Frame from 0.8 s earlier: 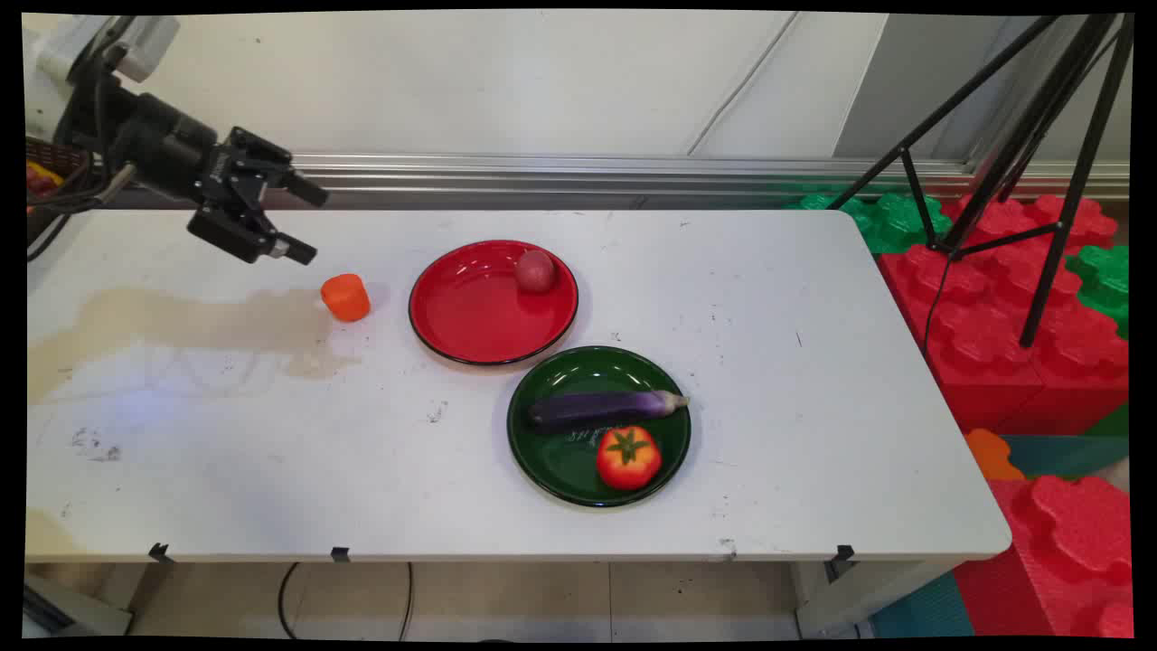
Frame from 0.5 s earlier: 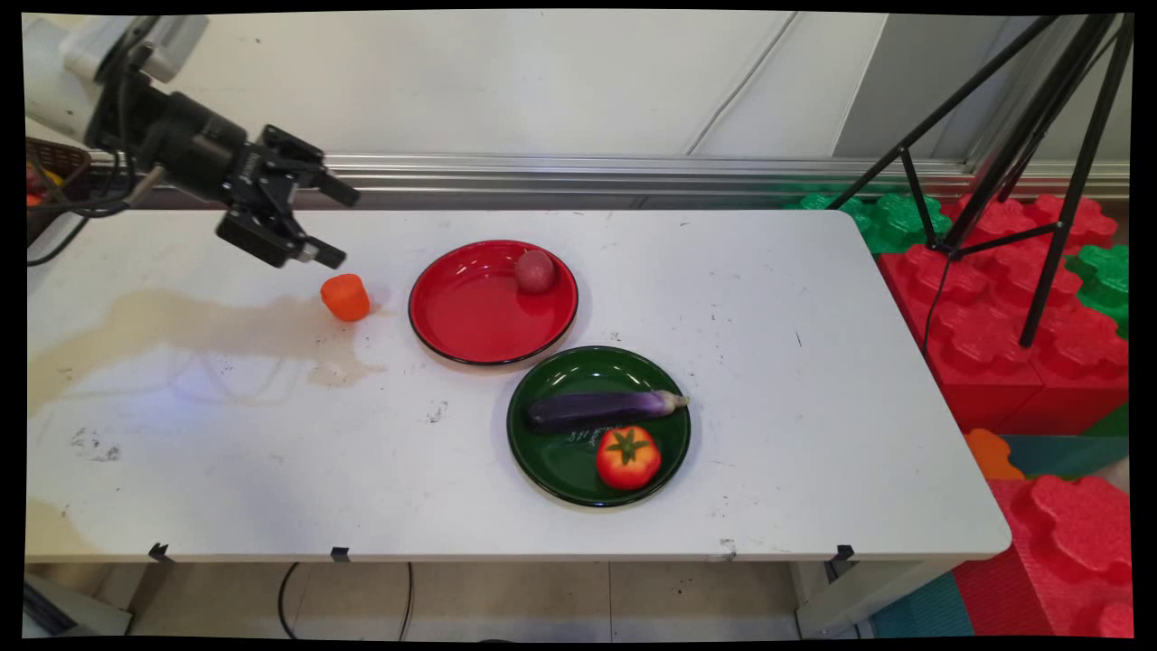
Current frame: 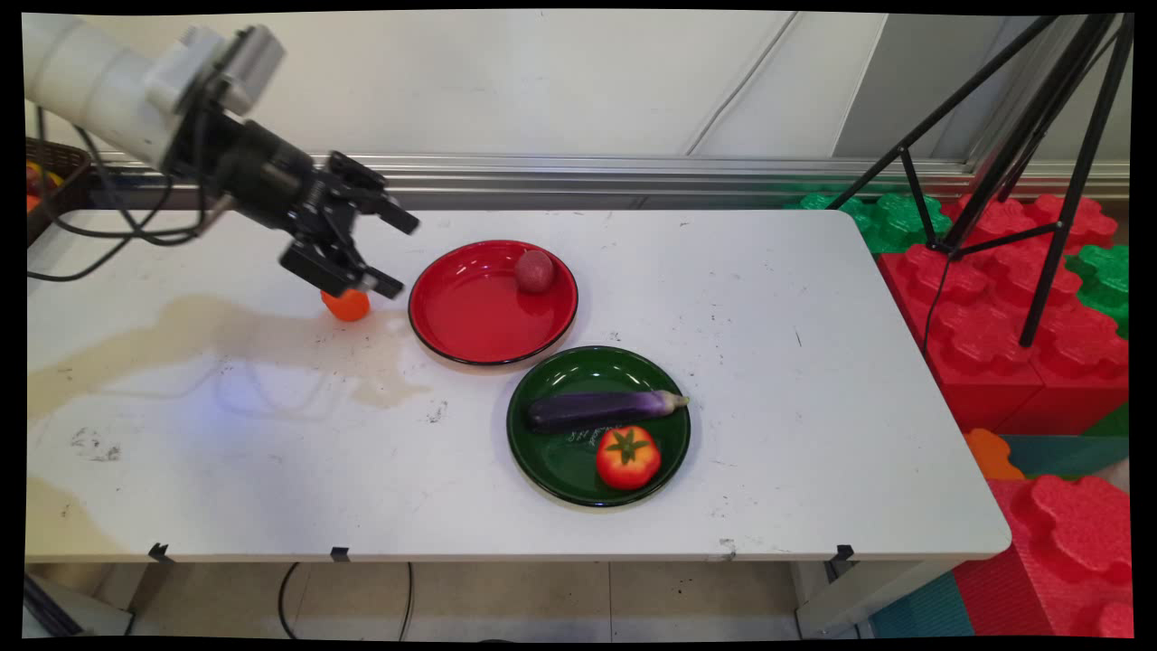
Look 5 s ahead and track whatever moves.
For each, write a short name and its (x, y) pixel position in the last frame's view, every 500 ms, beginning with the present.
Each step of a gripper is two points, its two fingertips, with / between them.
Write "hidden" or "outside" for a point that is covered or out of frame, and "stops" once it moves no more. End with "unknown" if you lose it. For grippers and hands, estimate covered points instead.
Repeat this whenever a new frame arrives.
purple eggplant: (604, 409) (604, 409) (604, 409) (604, 409) (604, 409) (604, 410) (603, 412) (601, 398) (593, 374) (549, 360) (481, 355)
black robot gripper: (400, 291)/(416, 226) (461, 339)/(477, 274) (492, 382)/(508, 318) (520, 424)/(536, 361) (537, 440)/(549, 380) (550, 436)/(560, 388) (551, 423)/(560, 392) (547, 410)/(556, 380) (536, 390)/(544, 359) (490, 375)/(500, 343) (421, 369)/(433, 334)

